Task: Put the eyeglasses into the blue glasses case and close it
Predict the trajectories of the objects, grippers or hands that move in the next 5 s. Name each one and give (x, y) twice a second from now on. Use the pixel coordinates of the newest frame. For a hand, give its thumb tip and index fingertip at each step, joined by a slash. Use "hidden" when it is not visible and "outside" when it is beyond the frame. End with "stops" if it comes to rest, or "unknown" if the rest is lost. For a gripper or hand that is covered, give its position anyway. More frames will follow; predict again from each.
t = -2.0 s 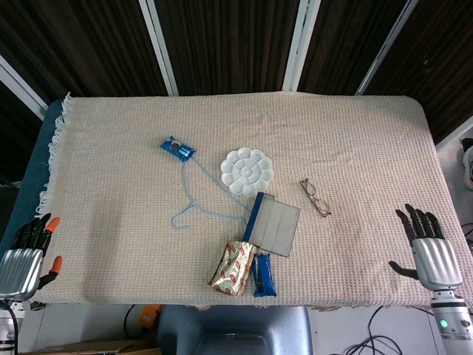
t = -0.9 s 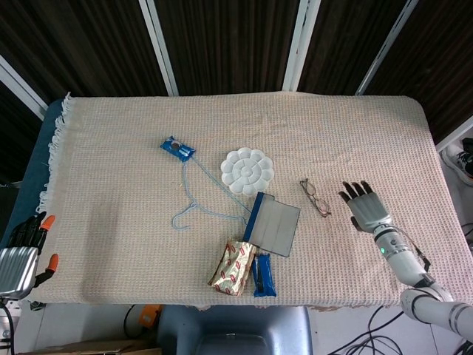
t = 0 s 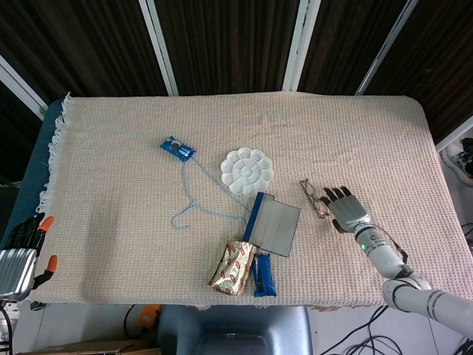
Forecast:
thin-framed eyeglasses: (314, 198) (309, 205) (308, 206) (308, 206) (308, 206) (312, 207) (316, 211) (319, 214) (313, 216) (295, 220) (275, 225)
right robot hand: (333, 220)/(320, 197) (327, 228)/(312, 207) (324, 218)/(310, 199) (311, 214)/(295, 198) (309, 212)/(297, 199) (316, 211)/(307, 200) (319, 213)/(311, 204) (319, 213)/(311, 206) (314, 215)/(307, 209) (297, 218)/(289, 214) (275, 223)/(267, 219)

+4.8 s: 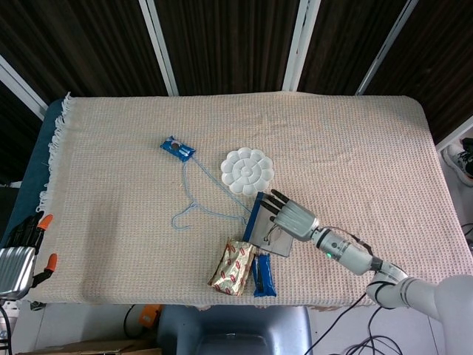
thin-framed eyeglasses: (279, 224) (268, 227) (268, 227) (268, 227) (267, 227) (262, 226) (257, 225) stops
right robot hand: (279, 223)/(271, 219) (268, 223)/(259, 218) (269, 221)/(257, 211) (268, 220)/(254, 205) (261, 219)/(245, 203) (253, 217)/(235, 200) (247, 216)/(225, 200) (245, 216)/(222, 200) (248, 217)/(225, 201) (264, 228)/(242, 210) (285, 243)/(267, 224)

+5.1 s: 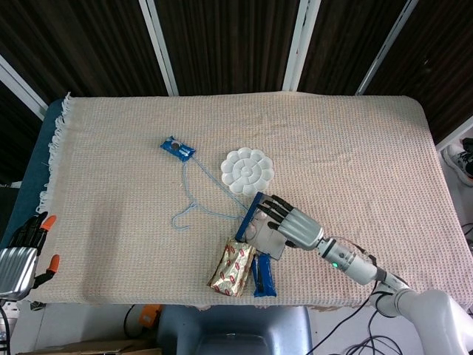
thin-framed eyeglasses: (255, 224) (255, 224) (253, 222) (252, 221) (250, 221) (246, 219) (240, 217) (233, 214) (225, 212) stops
blue folding glasses case: (266, 226) (265, 226) (263, 224) (263, 224) (260, 223) (256, 221) (250, 219) (243, 215) (234, 213) stops
white flower-shaped paint palette: (247, 172) (247, 172) (246, 171) (246, 170) (245, 169) (243, 168) (241, 166) (239, 164) stops
left robot hand: (57, 255)/(55, 216) (57, 255)/(55, 215) (56, 254)/(54, 215) (57, 254)/(54, 215) (55, 254)/(53, 215) (52, 253)/(50, 214) (50, 253)/(46, 214) (48, 252)/(43, 213) stops
right robot hand: (286, 243)/(268, 224) (288, 241)/(271, 225) (286, 239)/(269, 226) (286, 239)/(269, 226) (284, 237)/(268, 224) (280, 235)/(264, 221) (275, 233)/(260, 220) (266, 228)/(252, 216) (257, 223)/(244, 211) (252, 220)/(237, 208) (254, 222)/(240, 211)

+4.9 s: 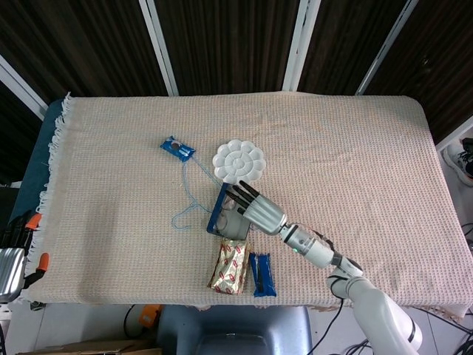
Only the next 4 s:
thin-framed eyeglasses: (225, 212) (236, 215) (264, 225) (285, 232) (285, 231) (280, 229) (276, 226) hidden hidden
blue folding glasses case: (232, 212) (242, 215) (269, 226) (290, 232) (286, 230) (280, 227) (275, 225) stops
right robot hand: (253, 221)/(238, 210) (261, 225)/(248, 215) (290, 238)/(277, 228) (310, 243)/(298, 231) (301, 237)/(289, 226) (293, 233)/(282, 222) (287, 227)/(276, 217) (279, 220)/(264, 208) (278, 217)/(256, 196)

